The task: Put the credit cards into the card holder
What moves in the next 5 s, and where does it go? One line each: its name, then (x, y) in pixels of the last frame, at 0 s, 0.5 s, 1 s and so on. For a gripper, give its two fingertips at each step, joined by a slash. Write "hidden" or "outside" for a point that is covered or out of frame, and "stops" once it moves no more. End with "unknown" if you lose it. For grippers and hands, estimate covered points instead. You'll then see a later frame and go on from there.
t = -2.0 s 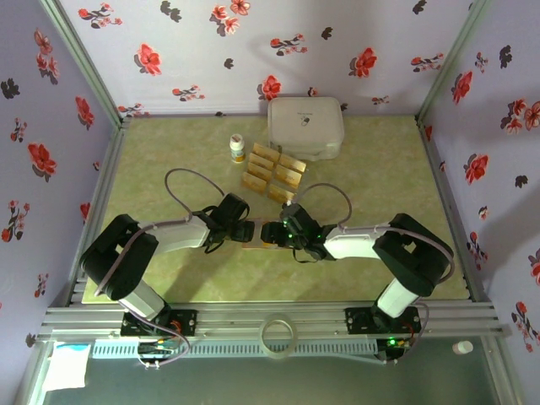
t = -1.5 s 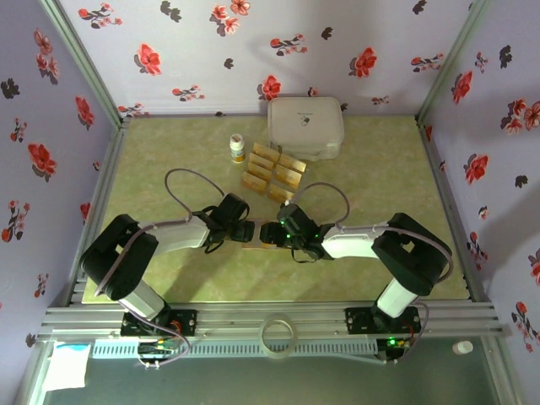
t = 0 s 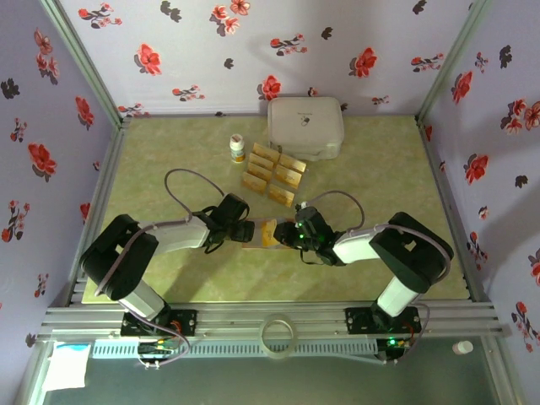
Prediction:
robot's right gripper: (276, 232)/(279, 233) (279, 233)/(280, 233) (277, 231)/(280, 233) (279, 234)/(283, 235) (279, 235)/(281, 237) (278, 236)/(280, 237) (276, 235)/(278, 235) (276, 235)/(277, 236) (272, 233)/(272, 234) (269, 233)/(271, 234) (265, 232)/(267, 233)

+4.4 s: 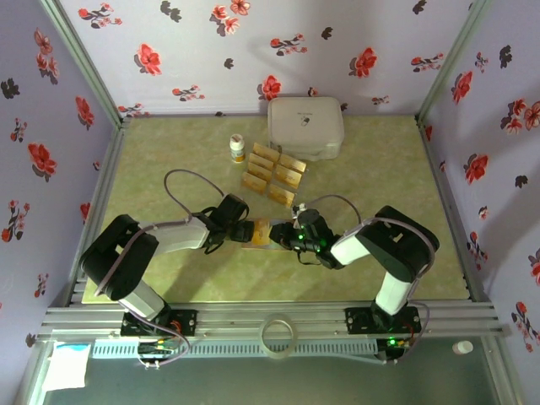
gold credit card: (261, 232) (260, 232) (260, 232) (270, 229) (272, 228) (271, 228) (271, 229) stops
robot's right gripper: (269, 233)/(271, 234) (266, 232)/(268, 233) (266, 233)/(266, 233) (278, 230)/(278, 230) (283, 228)/(283, 228) (278, 230)/(278, 230) (278, 231)/(278, 231) stops

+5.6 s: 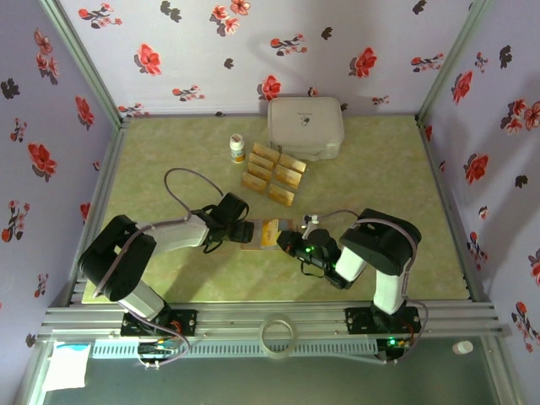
robot's right gripper: (276, 235)/(276, 235) (273, 233)/(277, 235) (270, 229)/(277, 234) (269, 229)/(279, 235) (265, 231)/(278, 236) (268, 234)/(285, 238) (265, 234)/(282, 237) (267, 234)/(287, 235) (289, 231)/(289, 231) stops

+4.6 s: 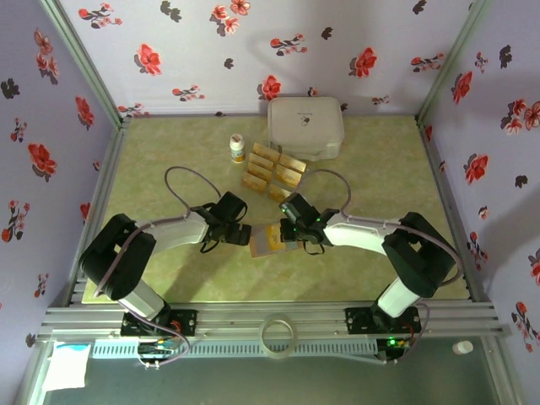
gold credit card: (275, 237) (275, 237) (271, 238) (265, 239) (264, 239) stops
robot's right gripper: (289, 229)/(289, 229) (287, 231)/(287, 231) (283, 232)/(283, 232) (276, 234)/(276, 234) (275, 231)/(275, 231) (276, 226)/(276, 226) (277, 232)/(277, 232) (275, 233)/(275, 233) (270, 231)/(270, 231) (263, 234)/(263, 234) (264, 227)/(264, 227)

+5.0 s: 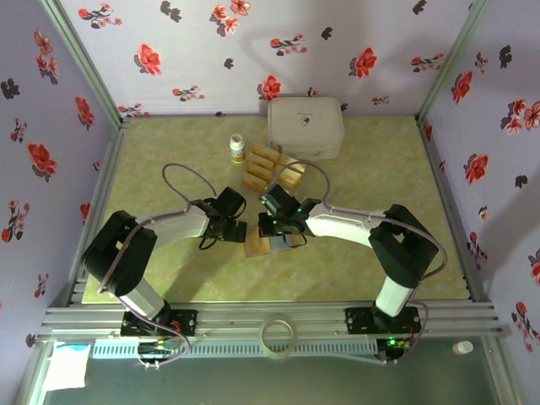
robot's right gripper: (264, 227)/(264, 227) (269, 234)/(269, 234) (268, 235)/(268, 235) (265, 236)/(265, 236) (263, 231)/(264, 231) (269, 236)/(269, 236) (268, 239)/(268, 239) (267, 238)/(267, 238) (264, 237)/(264, 237) stops

